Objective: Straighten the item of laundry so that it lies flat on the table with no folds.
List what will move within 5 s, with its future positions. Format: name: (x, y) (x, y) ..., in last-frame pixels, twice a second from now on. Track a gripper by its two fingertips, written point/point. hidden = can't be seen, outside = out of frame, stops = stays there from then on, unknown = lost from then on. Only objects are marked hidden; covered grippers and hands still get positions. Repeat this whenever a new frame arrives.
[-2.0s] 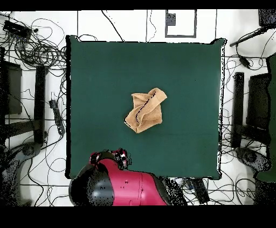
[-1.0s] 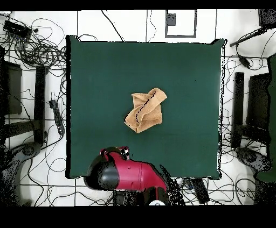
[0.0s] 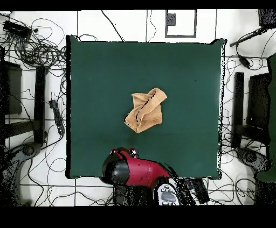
gripper: (122, 150)/(131, 149) (121, 150)/(129, 150) (120, 153)/(129, 152) (120, 155)/(128, 154) (119, 154)/(128, 154) (120, 151)/(128, 151) (121, 144)/(129, 143) (122, 132)/(131, 131) (123, 125)/(131, 125) (123, 123)/(131, 122) (123, 123)/(131, 122)

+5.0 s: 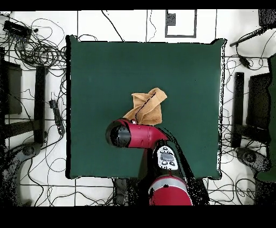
gripper: (123, 123)/(131, 122) (122, 122)/(130, 121) (121, 117)/(130, 117) (120, 113)/(129, 112) (120, 113)/(129, 112) (121, 114)/(130, 113) (124, 117)/(133, 116) (124, 122)/(132, 121) (122, 123)/(130, 121) (119, 122)/(127, 119) (119, 122)/(126, 119)

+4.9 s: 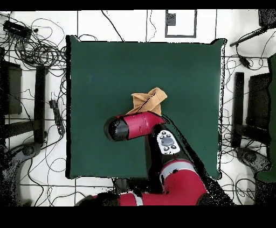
tan towel: (146, 110) (146, 110) (146, 110) (146, 110) (146, 110) (146, 110) (146, 110) (147, 110) (162, 111) (167, 112) (167, 112)
gripper: (119, 122)/(126, 119) (118, 120)/(126, 117) (121, 116)/(129, 113) (126, 115)/(134, 112) (125, 115)/(133, 112) (126, 116)/(133, 113) (126, 116)/(133, 113) (128, 115)/(135, 113) (145, 114)/(153, 112) (152, 116)/(159, 114) (152, 116)/(160, 114)

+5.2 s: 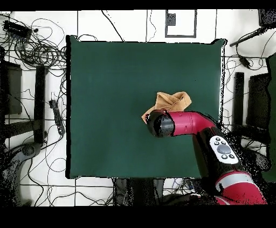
tan towel: (167, 112) (167, 112) (167, 112) (167, 112) (167, 112) (168, 113) (169, 114) (170, 114) (171, 115) (172, 116) (172, 116)
gripper: (152, 116)/(160, 114) (153, 117)/(161, 114) (154, 116)/(162, 113) (154, 117)/(162, 114) (153, 117)/(161, 115) (157, 122)/(165, 120) (160, 124)/(167, 122) (160, 123)/(167, 121) (164, 127)/(171, 125) (172, 132)/(181, 130) (171, 134)/(179, 132)

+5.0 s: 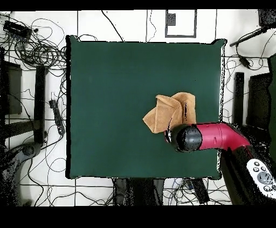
tan towel: (172, 116) (172, 116) (172, 117) (172, 117) (172, 117) (174, 116) (177, 115) stops
gripper: (170, 134)/(178, 132) (166, 136)/(173, 134) (167, 137)/(174, 135) (167, 137)/(175, 135) (167, 137)/(175, 135) (174, 135)/(182, 133) (184, 133)/(193, 132) (185, 131)/(194, 130) (186, 130)/(194, 129) (187, 127)/(195, 126) (186, 124)/(194, 123)

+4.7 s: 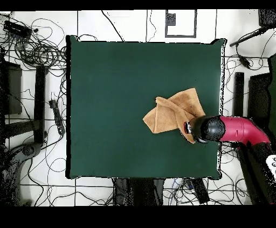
gripper: (187, 126)/(195, 125) (186, 124)/(194, 123) (186, 123)/(194, 122) (186, 123)/(194, 122) (186, 123)/(194, 122) (186, 123)/(194, 122) (188, 123)/(196, 122) (194, 121)/(203, 120) (196, 119)/(205, 119) (196, 119)/(205, 118) (192, 121)/(201, 121)

